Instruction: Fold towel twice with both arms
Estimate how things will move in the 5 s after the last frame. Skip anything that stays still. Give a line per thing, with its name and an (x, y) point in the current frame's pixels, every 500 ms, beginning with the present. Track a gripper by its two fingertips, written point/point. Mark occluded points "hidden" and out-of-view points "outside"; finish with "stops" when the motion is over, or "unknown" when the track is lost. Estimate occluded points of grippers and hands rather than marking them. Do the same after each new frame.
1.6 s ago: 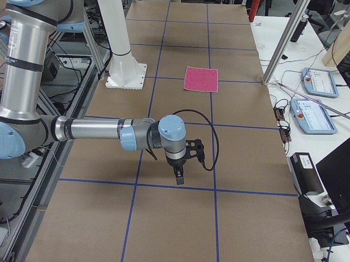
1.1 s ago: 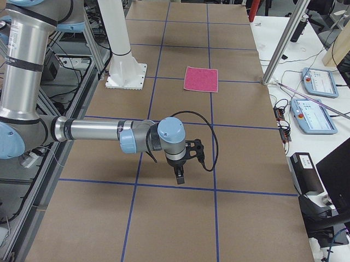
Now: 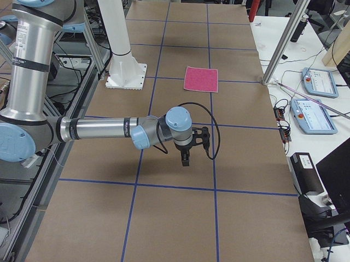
robot's left gripper: outside (201, 6)/(200, 9) (199, 17)/(200, 19) (197, 28)/(200, 31) (194, 42)/(199, 44) (193, 55)/(198, 56) (191, 60)/(196, 62) (190, 63)/(194, 64) (190, 64)/(193, 65) (188, 66)/(190, 67) (188, 66)/(189, 67)
robot's right gripper: (186, 144)/(187, 162) (194, 121)/(192, 137) (199, 101)/(194, 115) (199, 87)/(191, 98) (196, 79)/(187, 88) (194, 73)/(185, 81) (192, 68)/(183, 78) stops

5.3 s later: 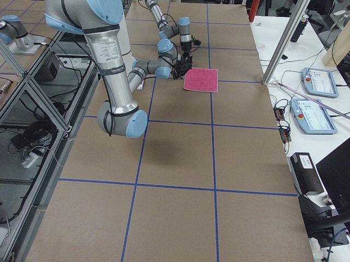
robot's right gripper: (190, 69)/(182, 78) (188, 73)/(180, 82) (182, 82)/(174, 90) (184, 83)/(178, 89) (186, 84)/(181, 89) (187, 86)/(182, 91) (187, 86)/(183, 90) (187, 87)/(183, 90) (186, 87)/(184, 89) (185, 88)/(185, 88) (184, 83)/(184, 83)

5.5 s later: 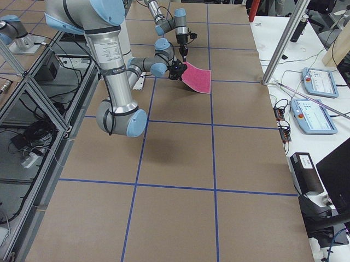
robot's left gripper: (185, 61)/(185, 61) (185, 62)/(185, 62) (188, 61)/(188, 61) (194, 61)/(194, 61) (199, 62)/(199, 62) (200, 62)/(200, 62) (202, 62)/(202, 62) (204, 63)/(204, 63) (204, 64)/(204, 64) (204, 64)/(204, 64) (206, 64)/(207, 65)
robot's right gripper: (181, 80)/(181, 80) (183, 81)/(183, 81) (187, 82)/(187, 82) (191, 82)/(191, 82) (194, 83)/(194, 83) (198, 82)/(198, 82) (199, 83)/(199, 83) (200, 83)/(200, 83) (202, 83)/(202, 83) (202, 84)/(202, 85) (206, 86)/(204, 88)

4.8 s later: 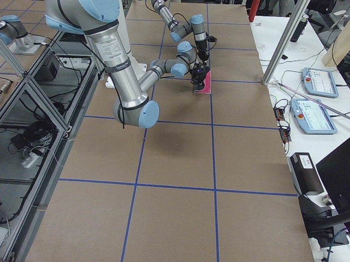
robot's left gripper: (205, 65)/(205, 65) (207, 62)/(211, 63) (206, 61)/(211, 62) (203, 58)/(208, 60) (203, 50)/(206, 52) (201, 48)/(203, 50) (201, 48)/(202, 50) (204, 51)/(205, 54) (208, 56)/(209, 58) (207, 58)/(208, 61) (207, 61)/(208, 64)
robot's right gripper: (203, 85)/(203, 85) (210, 84)/(204, 90) (210, 81)/(202, 90) (206, 80)/(200, 90) (201, 80)/(198, 91) (201, 81)/(199, 93) (205, 83)/(203, 95) (212, 87)/(210, 98) (218, 99)/(217, 111) (214, 106)/(215, 118) (212, 108)/(214, 121)

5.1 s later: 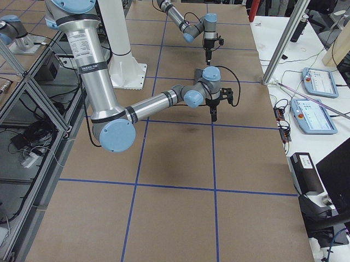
robot's left gripper: (207, 62)/(208, 64) (206, 65)/(207, 68) (205, 67)/(205, 69) stops

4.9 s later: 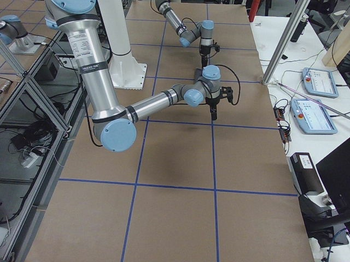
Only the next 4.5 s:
robot's left gripper: (203, 69)/(204, 71) (203, 70)/(203, 71) (203, 70)/(203, 71) (203, 70)/(203, 70) (203, 66)/(204, 69) (198, 62)/(201, 64) (201, 61)/(206, 62) (199, 65)/(205, 65) (196, 67)/(202, 67) (196, 68)/(200, 69)

